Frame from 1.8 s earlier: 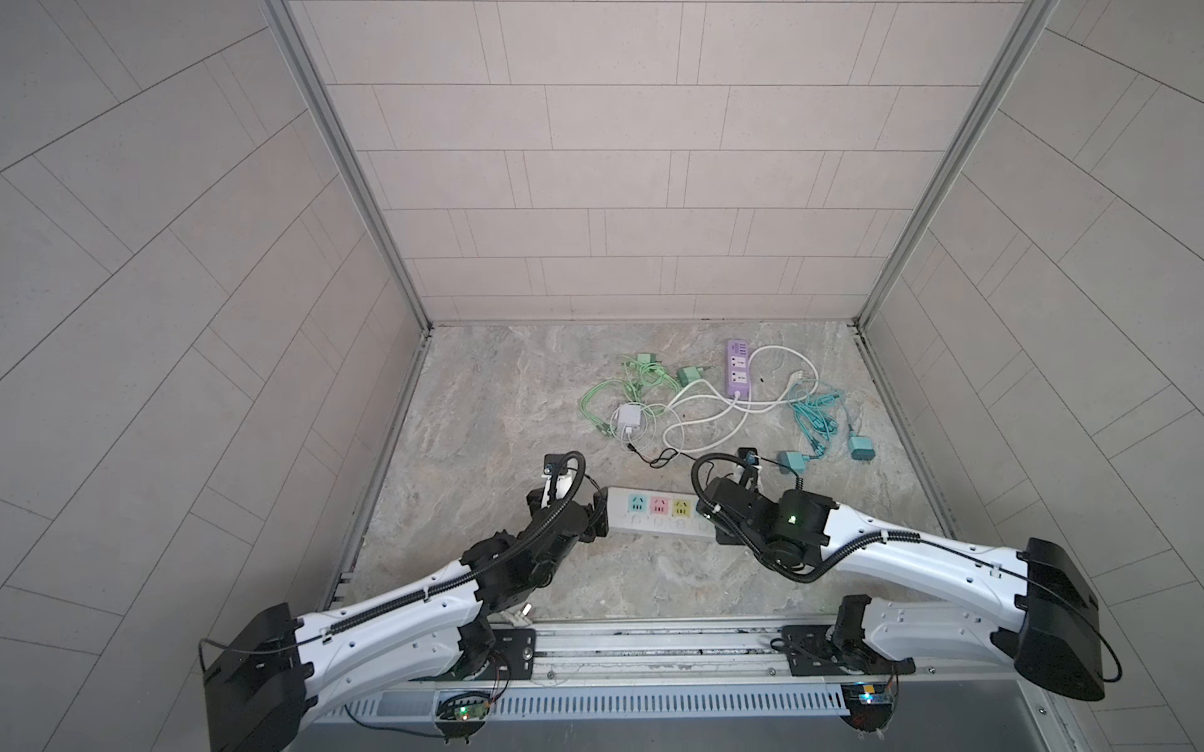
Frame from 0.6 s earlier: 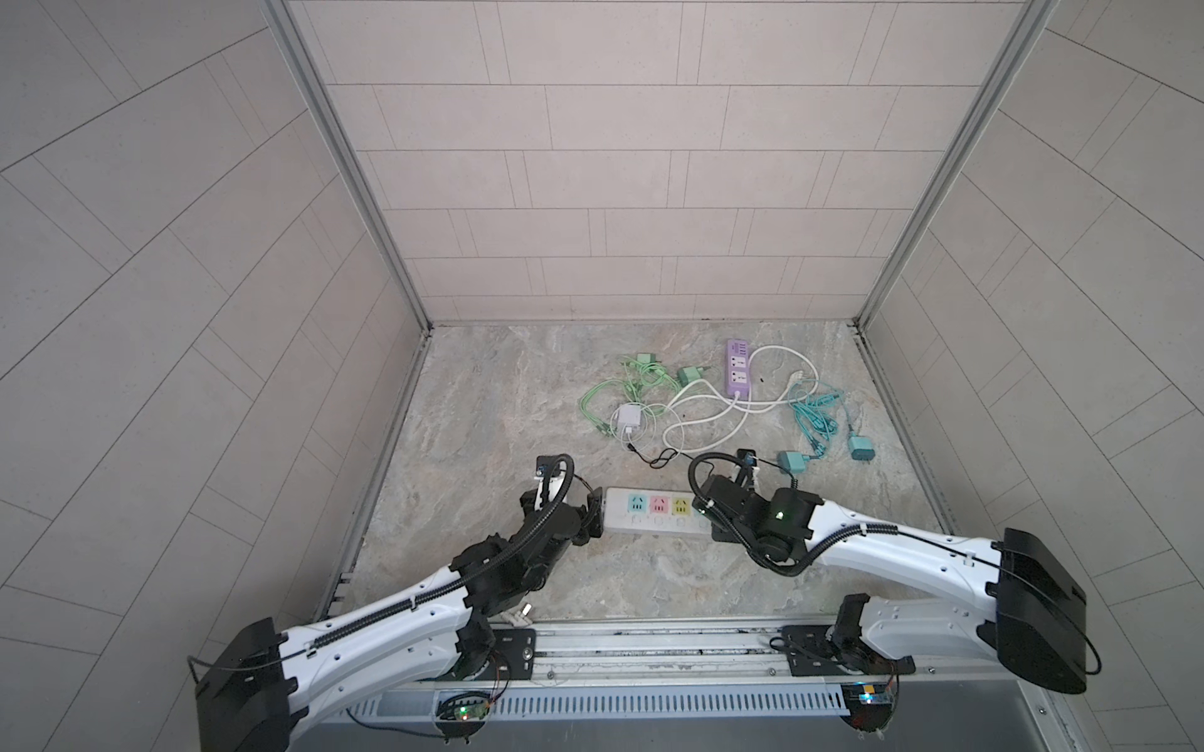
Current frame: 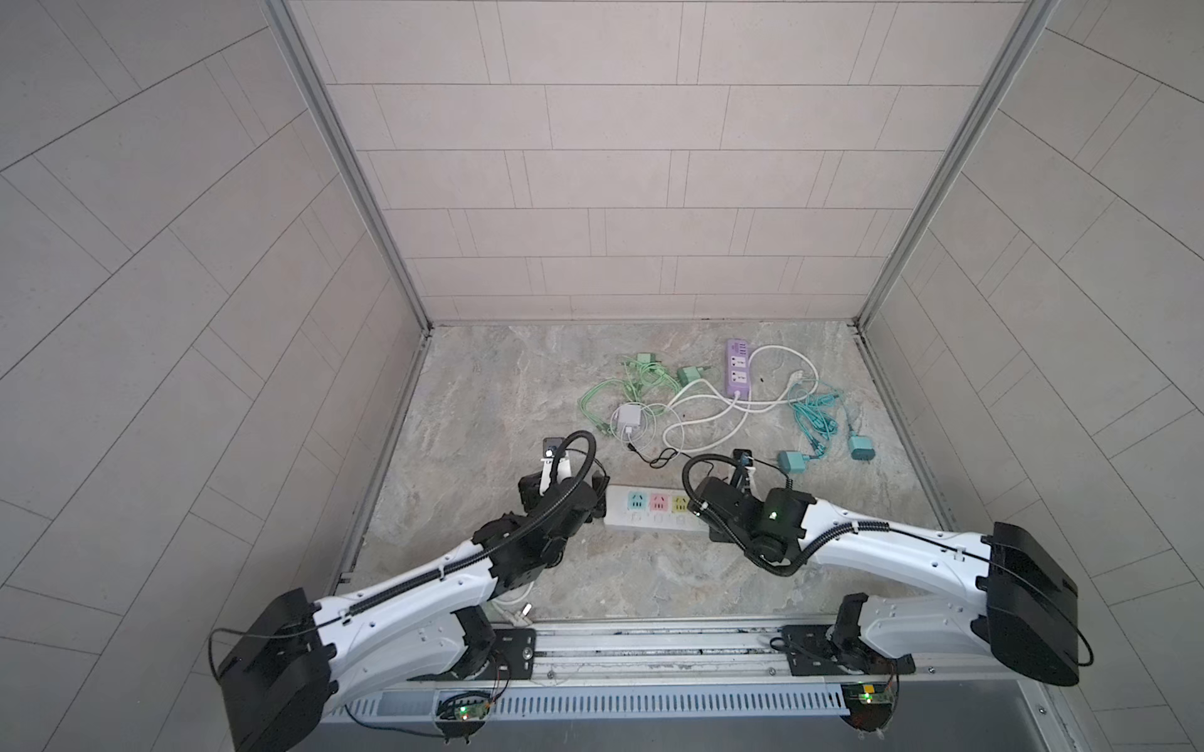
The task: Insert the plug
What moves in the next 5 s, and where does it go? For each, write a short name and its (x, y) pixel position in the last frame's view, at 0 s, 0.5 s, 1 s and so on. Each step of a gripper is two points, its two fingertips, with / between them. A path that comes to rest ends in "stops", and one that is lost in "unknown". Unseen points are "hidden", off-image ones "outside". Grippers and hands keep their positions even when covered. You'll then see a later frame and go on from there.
left gripper: (593, 479)/(609, 479) (622, 424)/(642, 426) (617, 414)/(638, 413) (619, 423)/(640, 423) (621, 422)/(643, 422) (619, 421)/(640, 421) (615, 410)/(632, 407) (611, 391)/(623, 384) (617, 410)/(628, 399) (572, 401)/(583, 389) (512, 403)/(524, 391)
right gripper: (717, 523)/(722, 496) (730, 518)/(730, 491) (745, 513)/(743, 485) (748, 513)/(744, 487) (755, 514)/(750, 488) (765, 517)/(755, 491) (753, 510)/(741, 484) (728, 494)/(715, 470) (658, 478)/(647, 464) (646, 460)/(635, 447) (636, 457)/(626, 442)

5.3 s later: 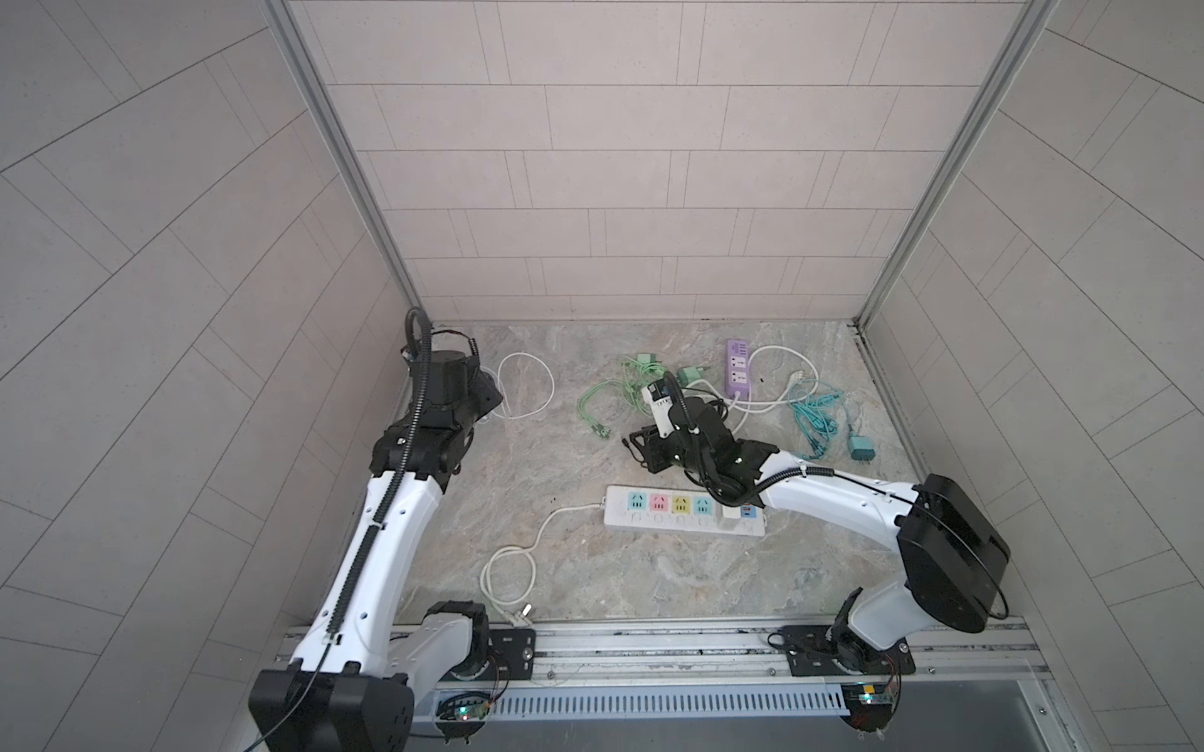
white charger with white cable: hidden (527, 429) (547, 440) (551, 442) hidden hidden hidden hidden hidden hidden hidden
left gripper: (491, 410)/(502, 399) (521, 427)/(534, 414) (540, 436)/(553, 421) (544, 438)/(557, 423) (548, 439)/(559, 421) (552, 440)/(562, 420) (559, 446)/(568, 423) (569, 456)/(578, 429) (611, 485)/(625, 451) (655, 517)/(668, 481) (646, 522)/(659, 487)
right gripper: (634, 457)/(623, 440) (628, 457)/(615, 440) (579, 481)/(572, 468) (553, 468)/(549, 457) (557, 466)/(550, 449) (561, 463)/(551, 441) (587, 463)/(577, 440) (628, 465)/(620, 442) (675, 478)/(666, 457) (672, 481)/(660, 461) (665, 476)/(653, 454)

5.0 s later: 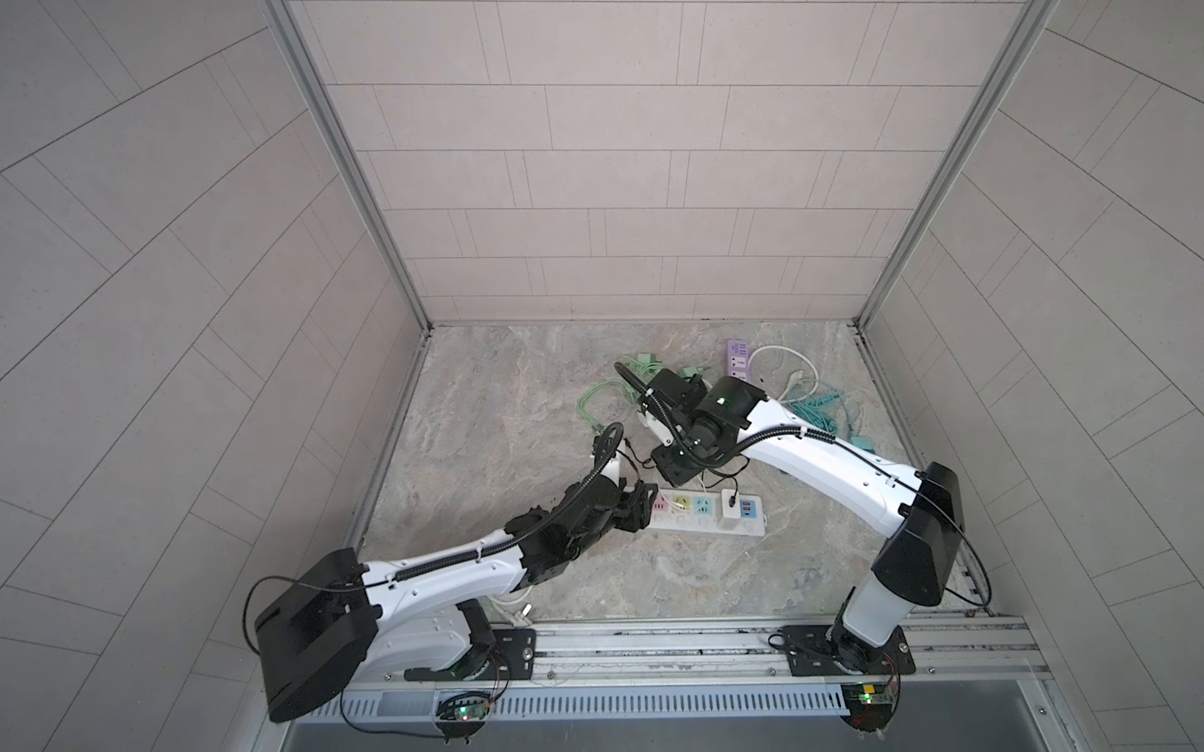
left gripper: (645, 523)/(658, 487) (647, 521)/(660, 485) (643, 517)/(655, 478) (647, 530)/(635, 466) (665, 508)/(639, 459) (676, 495)/(650, 458) (684, 490)/(663, 461) (689, 483)/(672, 458) stops
right gripper: (664, 476)/(653, 453) (663, 474)/(654, 451) (672, 476)/(670, 451) (670, 471)/(668, 445) (668, 473)/(664, 448) (673, 476)/(666, 451) (680, 479)/(672, 455) stops

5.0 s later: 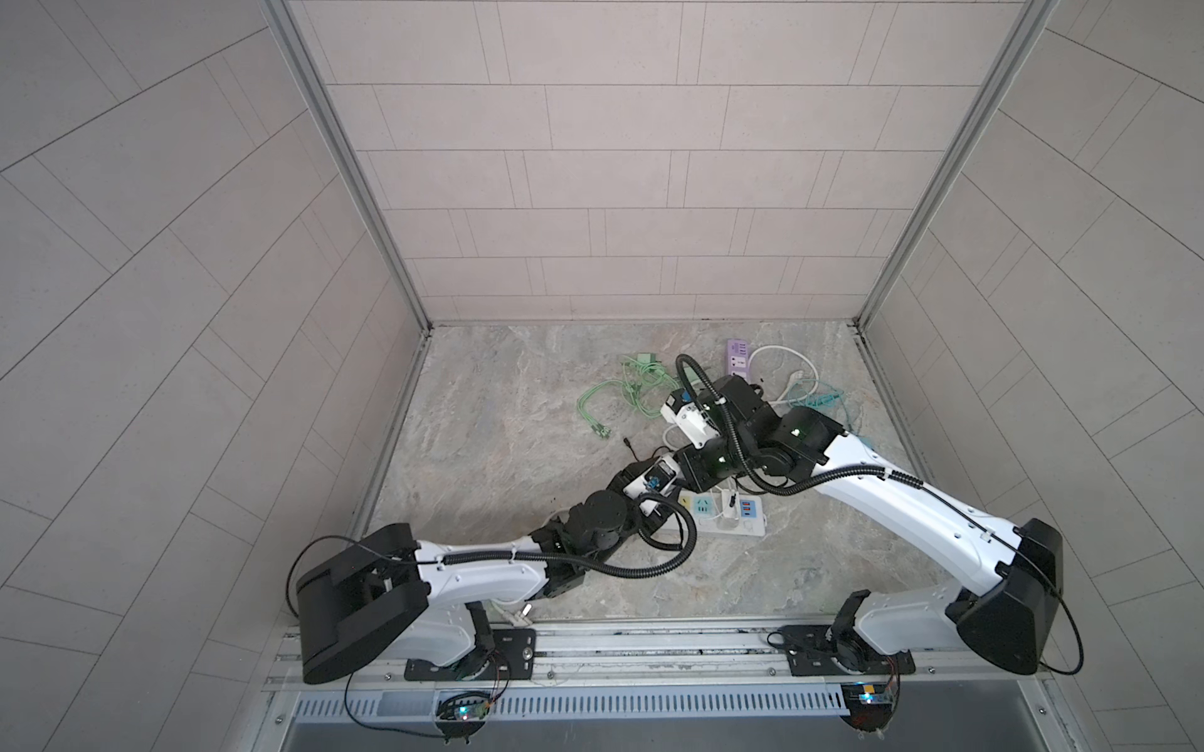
white charger with white cable: hidden (714, 451) (705, 472) hidden hidden hidden hidden hidden hidden hidden (726, 489)
left gripper: (685, 479)/(668, 455) (672, 467)/(632, 436) (627, 472)/(590, 456) (615, 478)/(575, 464) (611, 478)/(572, 464) (611, 477)/(571, 464) (609, 475)/(568, 464) (603, 470)/(561, 460) (594, 460)/(542, 449) (618, 417)/(567, 408) (644, 387)/(598, 373)
right gripper: (685, 483)/(674, 459) (720, 466)/(716, 442) (704, 489)/(701, 466) (688, 505)/(683, 480) (695, 509)/(692, 485) (693, 509)/(691, 487) (694, 509)/(692, 487) (692, 509)/(691, 487) (695, 505)/(693, 483) (710, 499)/(708, 477) (713, 483)/(708, 459)

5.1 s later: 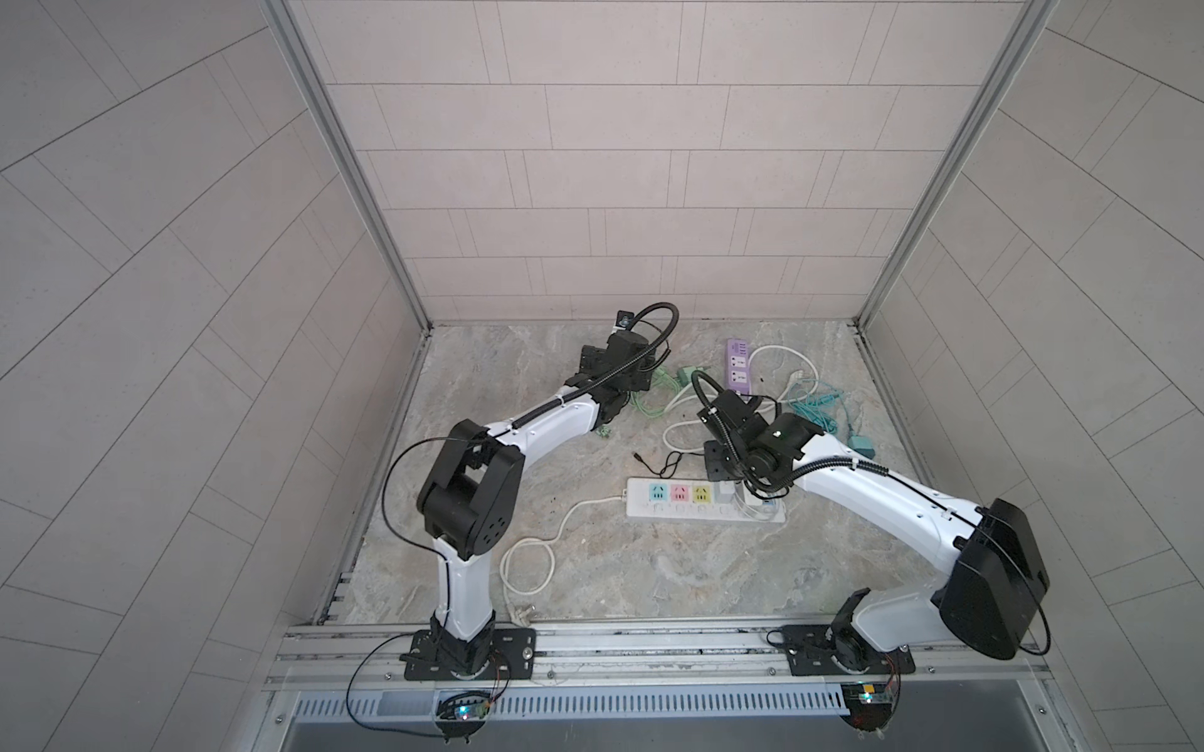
left gripper: (649, 382)/(604, 367) (657, 367)/(634, 365) (657, 374)/(634, 373) (657, 382)/(634, 382) (633, 404)/(613, 404) (599, 433)/(580, 433) (603, 429)/(583, 429) (607, 417)/(586, 415) (606, 418)/(585, 416) (605, 418)/(587, 418) (608, 420)/(591, 426)
right gripper: (713, 479)/(707, 455) (730, 487)/(720, 462) (729, 491)/(718, 466) (728, 495)/(715, 469) (727, 496)/(712, 470) (724, 496)/(709, 472) (724, 496)/(709, 472) (730, 499)/(715, 475) (735, 502)/(720, 477) (737, 505)/(721, 481) (721, 508)/(704, 488)

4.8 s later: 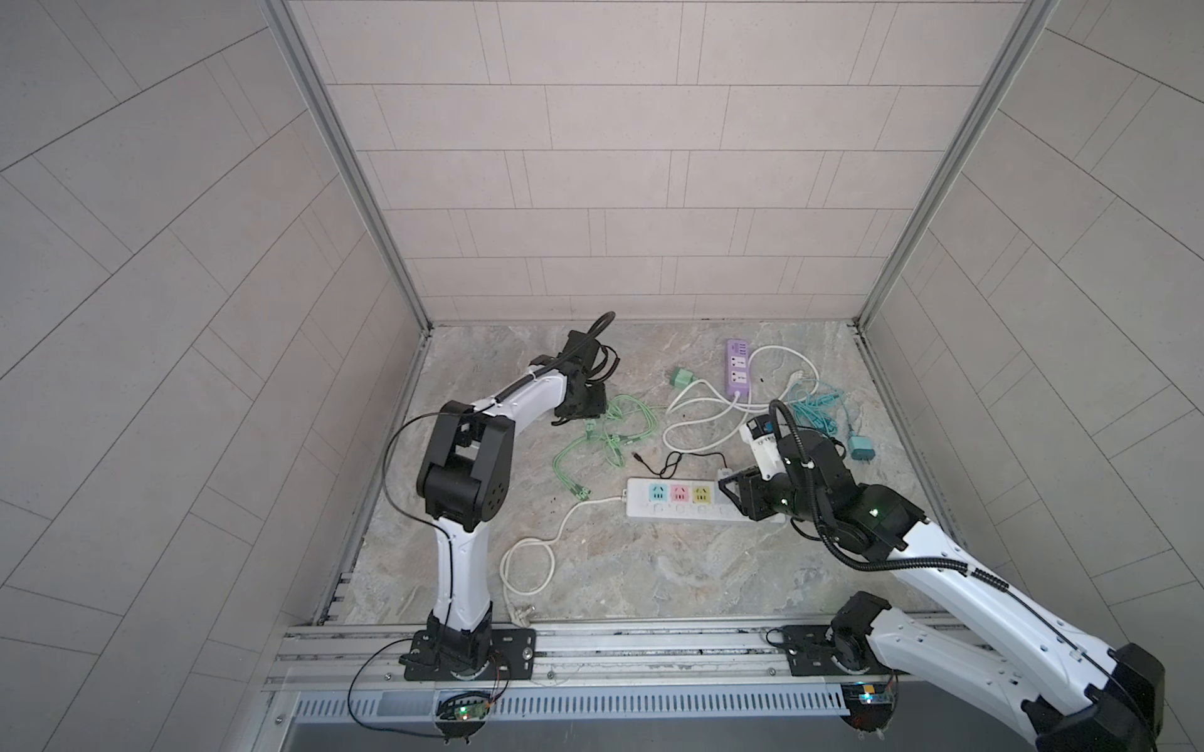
green charger with green cable: hidden (606, 440) (621, 445) (630, 449) (632, 452) (631, 449) (631, 446) (638, 447) (647, 444) stops
left gripper: (604, 415)/(587, 417) (615, 427)/(596, 440) (630, 431)/(610, 447) (639, 434)/(617, 452) (643, 437)/(620, 455) (641, 434)/(620, 452) (641, 431)/(620, 449) (645, 430)/(623, 451) (651, 429)/(630, 450) stops
right gripper: (736, 506)/(719, 483) (700, 511)/(683, 496) (666, 489)/(661, 472) (642, 476)/(646, 460) (631, 468)/(641, 453) (626, 461)/(640, 449) (624, 457)/(639, 447) (631, 456)/(646, 447) (640, 455)/(655, 448) stops

